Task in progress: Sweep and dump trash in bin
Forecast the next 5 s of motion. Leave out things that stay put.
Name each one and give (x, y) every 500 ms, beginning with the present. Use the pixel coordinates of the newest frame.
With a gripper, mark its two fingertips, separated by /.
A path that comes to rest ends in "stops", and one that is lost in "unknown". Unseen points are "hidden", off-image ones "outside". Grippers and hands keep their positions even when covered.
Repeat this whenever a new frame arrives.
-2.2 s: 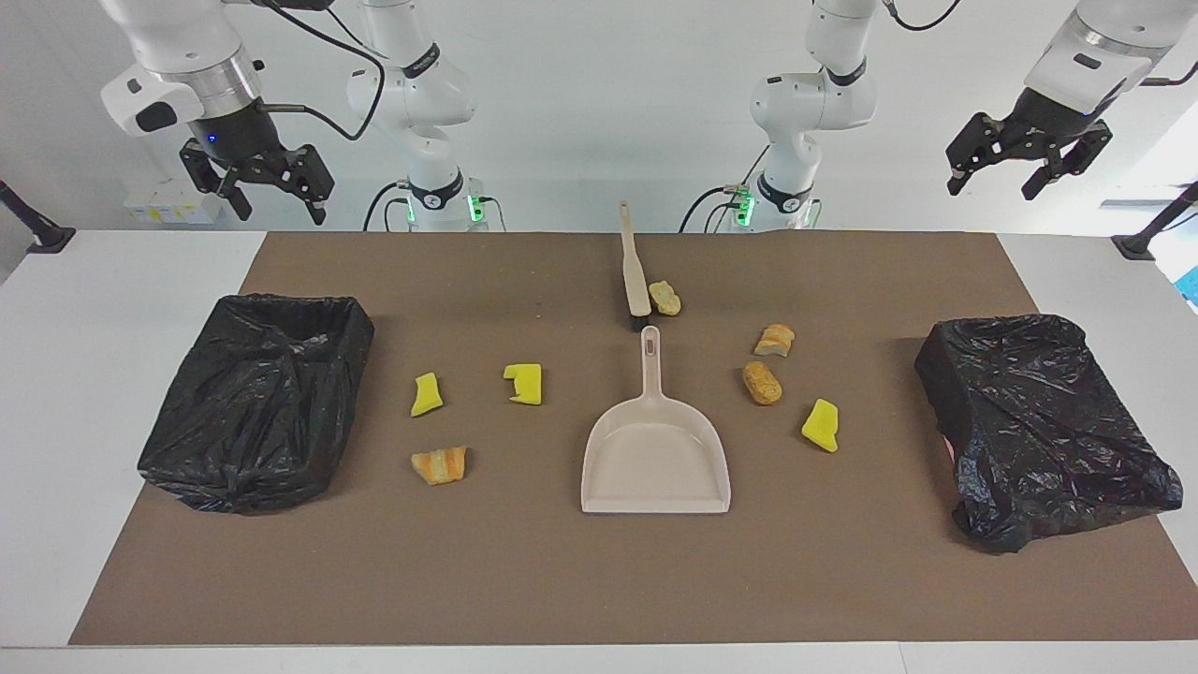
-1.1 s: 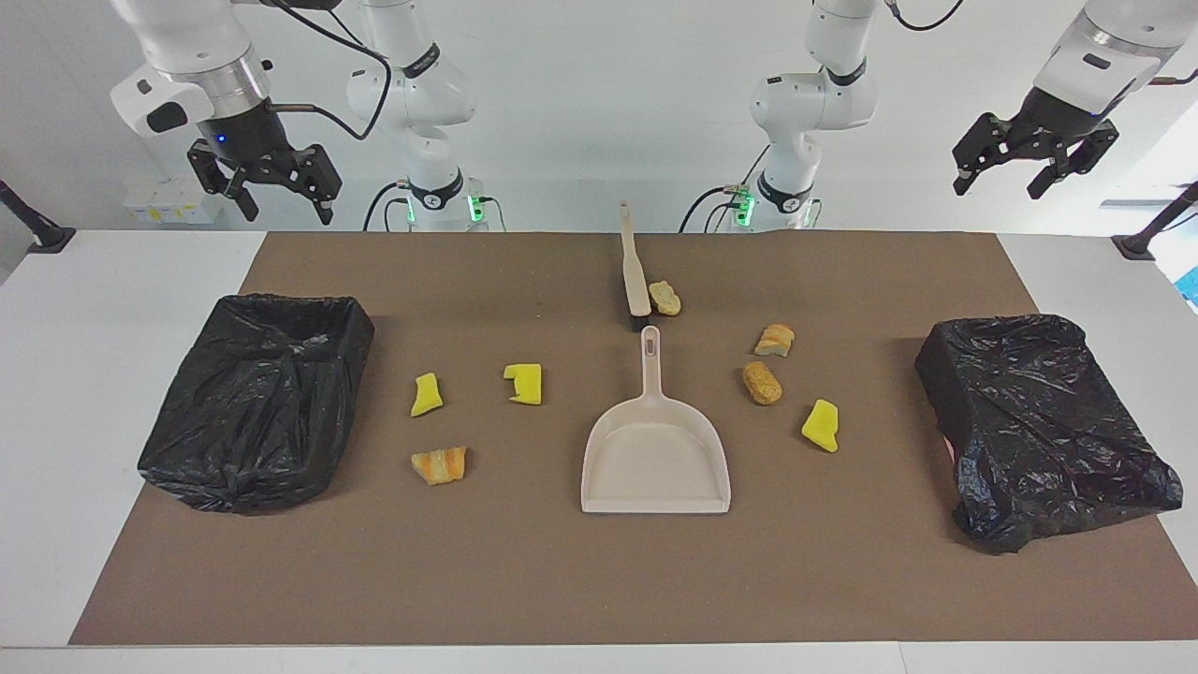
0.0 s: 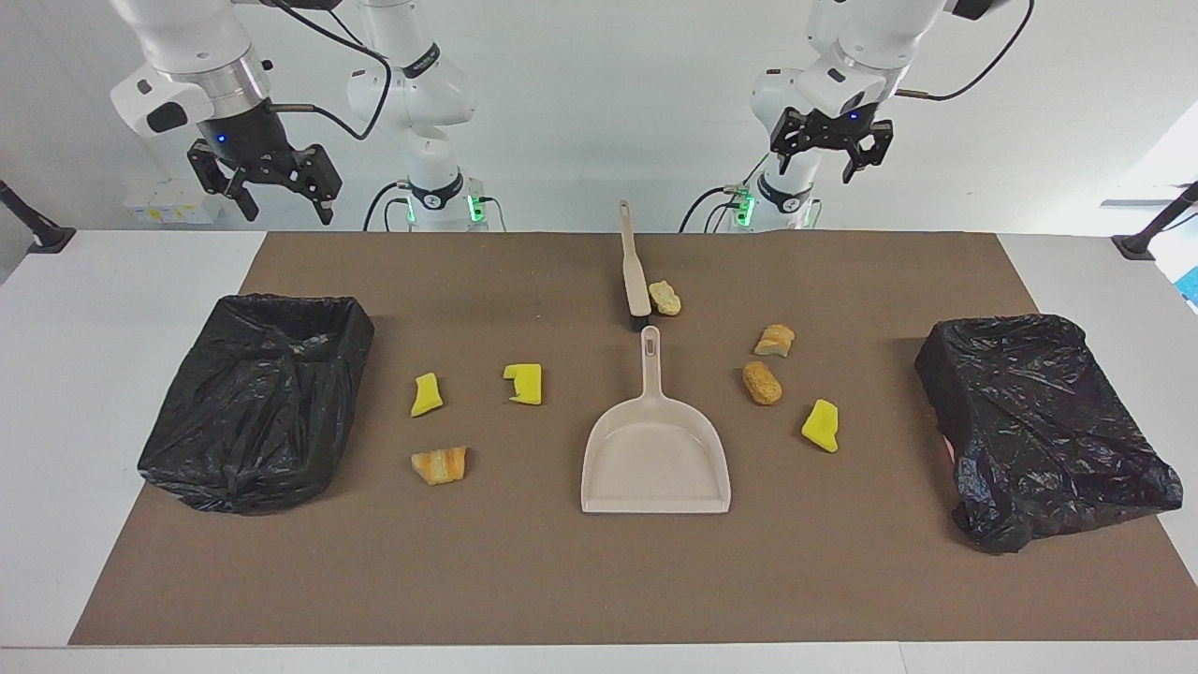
beige hand brush: (633, 270) (633, 270) (633, 270) (633, 270) (633, 270) (633, 270) (633, 270) (630, 272) (631, 273) (654, 279) (699, 297)
pale yellow food scrap: (665, 296) (665, 296) (665, 296) (665, 296) (665, 296) (665, 296) (665, 296) (665, 296) (666, 296) (680, 300) (704, 305)
robot's left gripper: (762, 176)/(819, 182) (707, 192)/(760, 194) (678, 189)/(729, 193) (644, 197)/(692, 199) (617, 217)/(661, 217) (604, 233)/(647, 233) (606, 233)/(642, 233) (611, 233)/(634, 234) (619, 235)/(631, 235) (659, 250)/(672, 249) (700, 265)/(713, 262)
robot's right gripper: (256, 217)/(325, 220) (256, 217)/(325, 220) (256, 217)/(325, 220) (256, 217)/(325, 220) (257, 217)/(326, 220) (308, 227)/(376, 226) (393, 258)/(458, 257) (464, 298)/(526, 299) (530, 327)/(589, 329) (587, 344)/(642, 350) (623, 358)/(673, 361)

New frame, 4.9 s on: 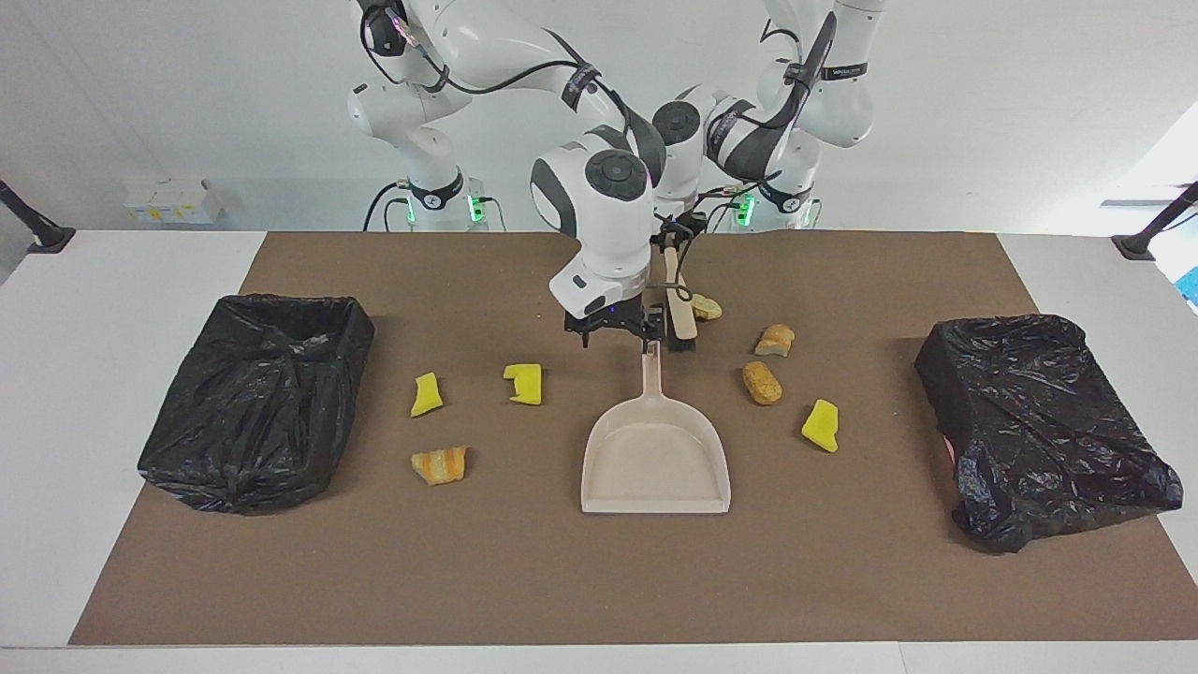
beige dustpan: (655, 444) (655, 444) (655, 444) (654, 441) (651, 435) (624, 374) (605, 360) (588, 340) stops
beige hand brush: (676, 292) (756, 306) (785, 304) (805, 306) (833, 312) (819, 322) (803, 326) (733, 308) (702, 304) (663, 307) (650, 307)
pale yellow food scrap: (704, 305) hidden (724, 315) (726, 316) (730, 318) (730, 318) (730, 318) (701, 302) (684, 300) (675, 300) (674, 300)
tan bread piece: (773, 339) (773, 339) (773, 339) (773, 339) (773, 339) (773, 339) (773, 339) (709, 327) (678, 328) (647, 334) (636, 338)
orange-brown nugget: (760, 382) (781, 381) (797, 376) (801, 374) (801, 374) (801, 375) (796, 376) (723, 376) (715, 379) stops
robot's left gripper: (692, 266)/(705, 263) (733, 253)/(746, 249) (763, 257)/(775, 252) (790, 266)/(801, 260) (798, 272)/(810, 268) (792, 275)/(804, 272) (762, 273)/(775, 271) (717, 259)/(729, 258) (688, 266)/(701, 267) (646, 260)/(658, 262) (632, 254)/(645, 256)
robot's right gripper: (619, 358)/(668, 362) (628, 362)/(673, 364) (633, 369)/(663, 370) (639, 369)/(657, 369) (621, 337)/(638, 333) (547, 323)/(558, 311) (530, 326)/(533, 310) (521, 329)/(522, 315) stops

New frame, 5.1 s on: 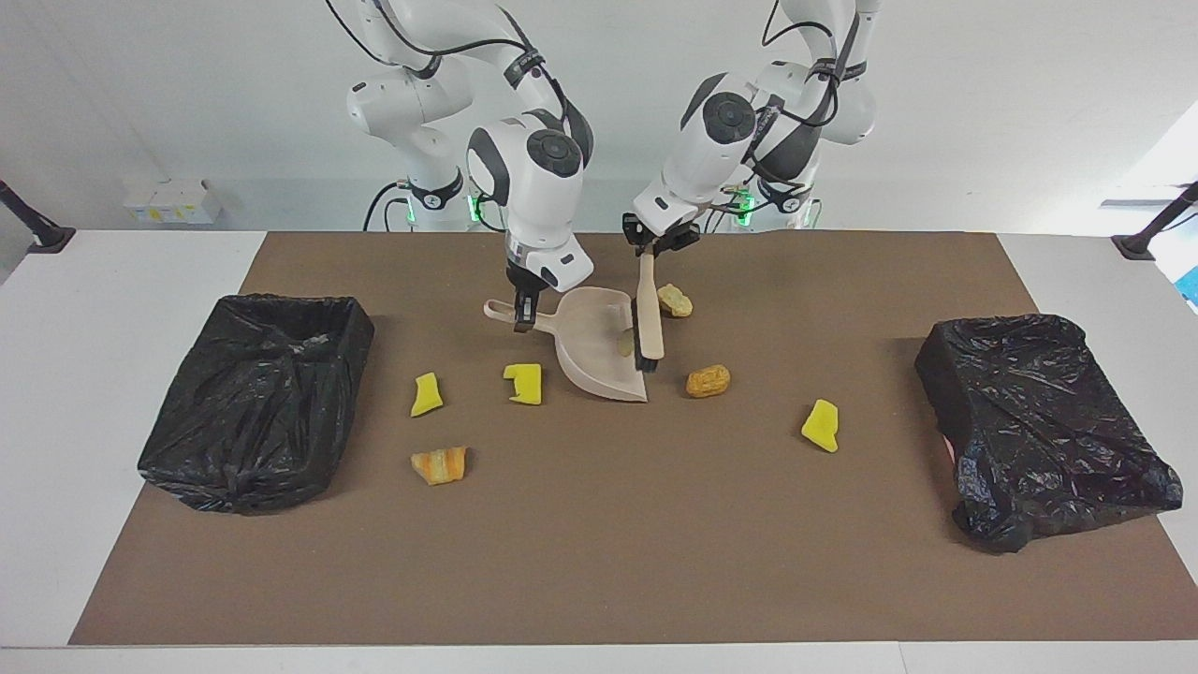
beige hand brush: (648, 307) (677, 288) (703, 268) (685, 276) (656, 303) (638, 314) (664, 322) (735, 349) (776, 368) (846, 393) (871, 403)
pale yellow food scrap: (674, 300) (674, 300) (674, 300) (671, 303) (649, 324) (632, 330) (640, 330) (644, 331) (644, 331) (647, 332) (660, 336)
tan bread piece: (635, 339) (636, 325) (638, 325) (634, 323) (619, 331) (607, 335) (610, 335) (610, 335) (610, 335) (614, 336) (628, 341)
robot's left gripper: (639, 254)/(652, 256) (666, 227)/(679, 225) (669, 222)/(680, 217) (641, 251)/(650, 244) (621, 263)/(632, 260) (607, 265)/(619, 265) (644, 273)/(657, 271) (717, 297)/(731, 295) (806, 325)/(820, 326) (873, 345)/(888, 348) (860, 343)/(875, 348)
robot's right gripper: (521, 332)/(522, 318) (521, 332)/(522, 318) (521, 332)/(522, 318) (521, 332)/(522, 318) (521, 332)/(522, 318) (521, 332)/(522, 318) (521, 332)/(522, 318) (521, 332)/(522, 318) (523, 333)/(524, 320) (534, 340)/(536, 327) (557, 341)/(560, 328)

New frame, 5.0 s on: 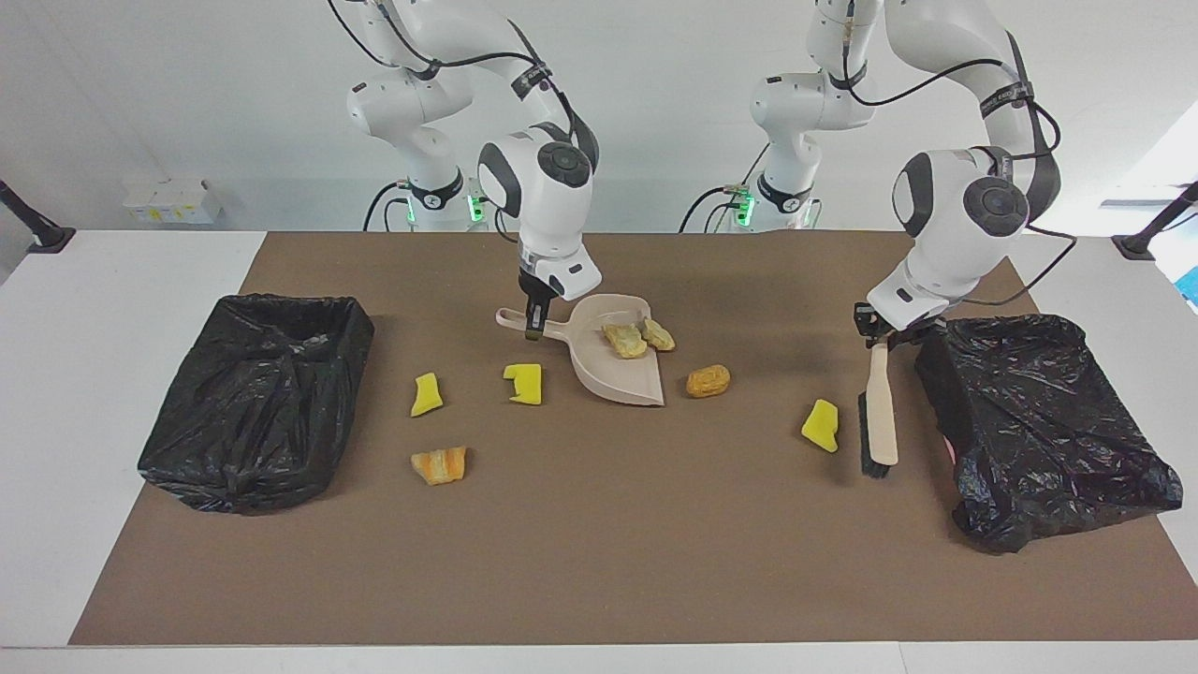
beige dustpan: (601, 346) (624, 353) (616, 342) stops
beige hand brush: (878, 404) (803, 388) (735, 358) (687, 335) (675, 325) (689, 319) (697, 313) (702, 311) (732, 328) (724, 329) (680, 315)
pale yellow food scrap: (657, 335) (688, 346) (682, 336) (674, 320) (660, 313) (658, 314) (656, 315) (654, 317) (661, 320) (659, 319) (650, 309)
tan bread piece: (625, 341) (652, 345) (640, 331) (632, 320) stops
orange-brown nugget: (708, 382) (705, 381) (678, 364) (634, 340) (607, 333) (600, 335) stops
yellow sponge piece: (820, 425) (770, 408) (702, 374) (658, 352) (648, 351) (665, 365) (678, 367) (687, 360) (718, 367) (708, 365) (648, 355)
robot's left gripper: (862, 344)/(877, 349) (813, 333)/(827, 338) (752, 305)/(764, 311) (700, 283)/(712, 289) (670, 270)/(683, 271) (667, 267)/(680, 265) (667, 260)/(680, 256) (692, 265)/(705, 263) (719, 274)/(732, 273) (719, 279)/(732, 280) (676, 262)/(688, 264)
robot's right gripper: (556, 341)/(560, 328) (557, 339)/(560, 327) (548, 322)/(551, 309) (548, 322)/(552, 309) (548, 324)/(553, 311) (546, 327)/(550, 314) (529, 333)/(533, 320) (539, 339)/(542, 326) (544, 343)/(547, 330) (545, 343)/(548, 330) (547, 326)/(551, 313)

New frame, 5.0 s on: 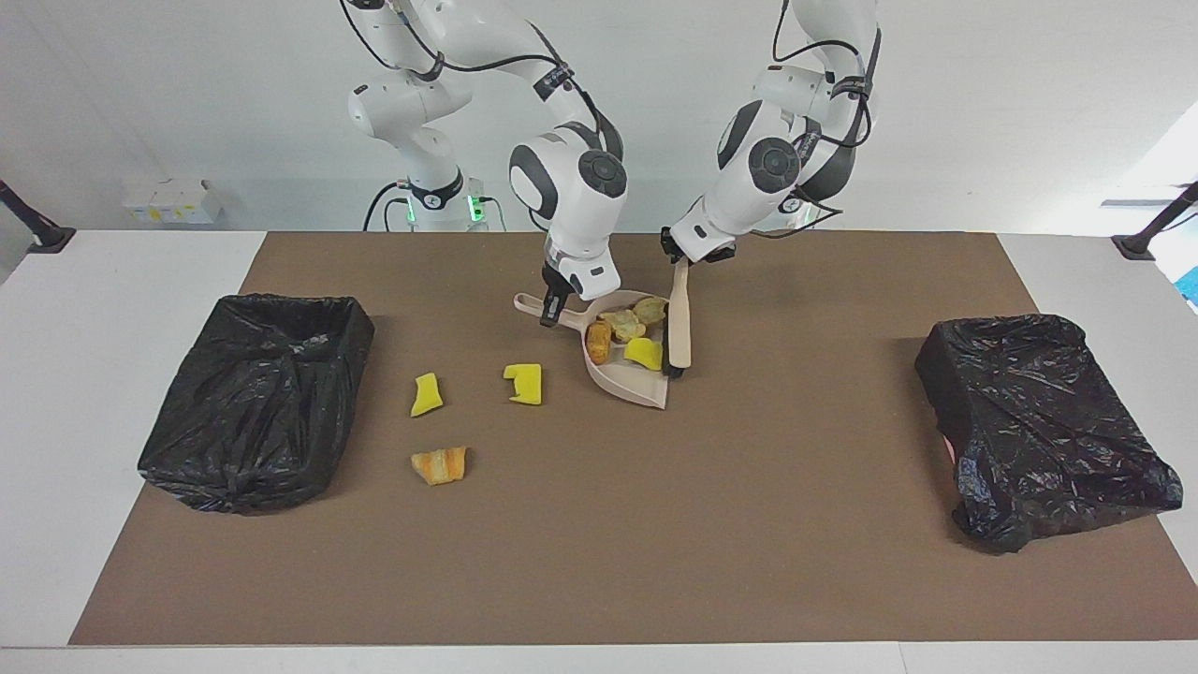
beige dustpan: (612, 344) (614, 344) (582, 339) (548, 332) (464, 331) (342, 330) (280, 333) (195, 338) (185, 320) (183, 313) (212, 322)
beige hand brush: (678, 315) (671, 307) (669, 285) (668, 262) (652, 253) (648, 256) stops
pale yellow food scrap: (650, 309) (651, 312) (620, 303) (587, 294) (512, 289) (393, 287) (337, 294) (266, 307) (278, 303) hidden hidden
tan bread piece: (623, 324) (625, 326) (590, 319) (552, 312) (474, 309) (350, 306) (292, 308) (220, 312) (231, 300) (277, 316) hidden
orange-brown nugget: (599, 341) (599, 343) (565, 339) (530, 336) (447, 337) (317, 334) (252, 334) (175, 332) (195, 323) (268, 340) hidden
yellow sponge piece: (644, 354) (642, 357) (612, 352) (581, 345) (503, 343) (368, 344) (303, 351) (224, 360) (228, 356) (238, 372) hidden
robot's left gripper: (674, 262)/(687, 264) (657, 251)/(670, 251) (667, 225)/(680, 224) (655, 211)/(668, 210) (633, 211)/(645, 210) (631, 214)/(643, 214) (632, 219)/(644, 218) (632, 223)/(644, 222) (625, 223)/(650, 222) (625, 245)/(669, 245) (678, 281)/(727, 280)
robot's right gripper: (547, 326)/(551, 313) (548, 328)/(552, 315) (530, 335)/(533, 321) (473, 332)/(476, 317) (376, 334)/(379, 318) (242, 327)/(249, 310) (133, 316)/(144, 300) (75, 294)/(89, 279) (73, 258)/(89, 242) (64, 250)/(80, 234) (107, 265)/(123, 249)

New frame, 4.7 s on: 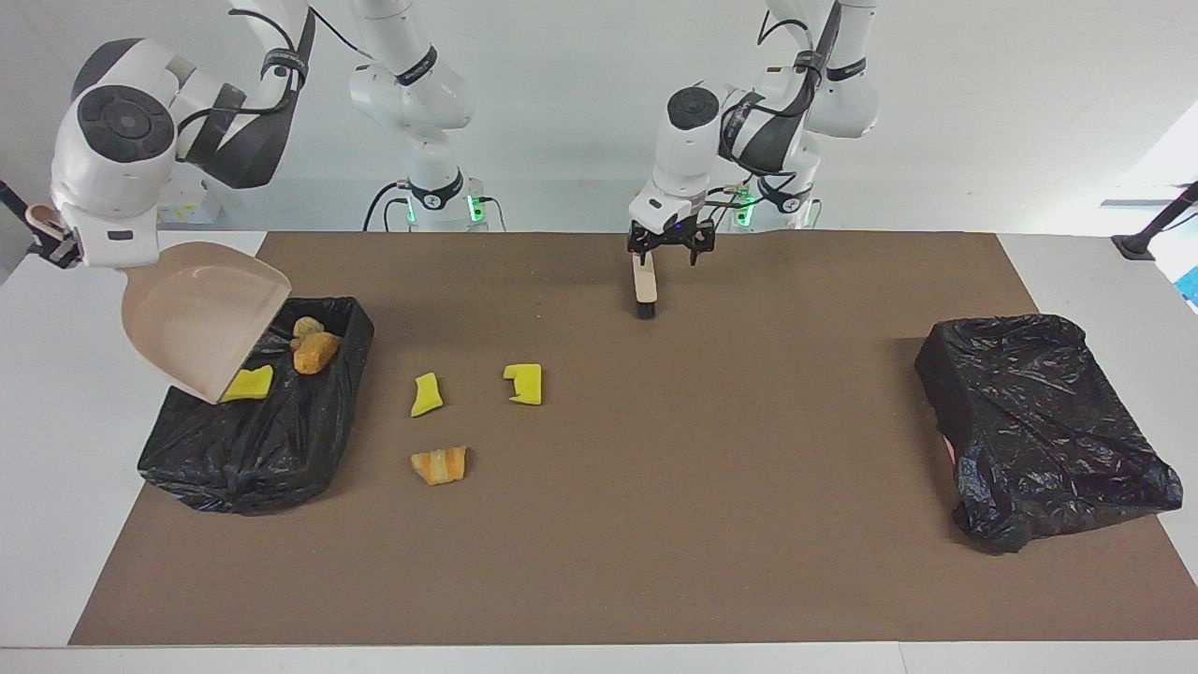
beige dustpan: (183, 311) (237, 332) (288, 355) (347, 373) (420, 382) (490, 390) (587, 399) (643, 437) (651, 445) stops
robot's left gripper: (642, 263)/(688, 263) (716, 280)/(769, 281) (769, 267)/(827, 271) (855, 232)/(921, 239) (895, 216)/(964, 224) (896, 212)/(967, 219) (909, 203)/(979, 209) stops
robot's right gripper: (76, 254)/(92, 238) (134, 274)/(151, 260) (202, 286)/(223, 276) (292, 290)/(313, 283) (392, 293)/(412, 290) (498, 306)/(517, 305) (590, 318)/(608, 319) (633, 365)/(650, 365) (638, 372)/(658, 372) (617, 358)/(669, 358) (597, 310)/(652, 310)

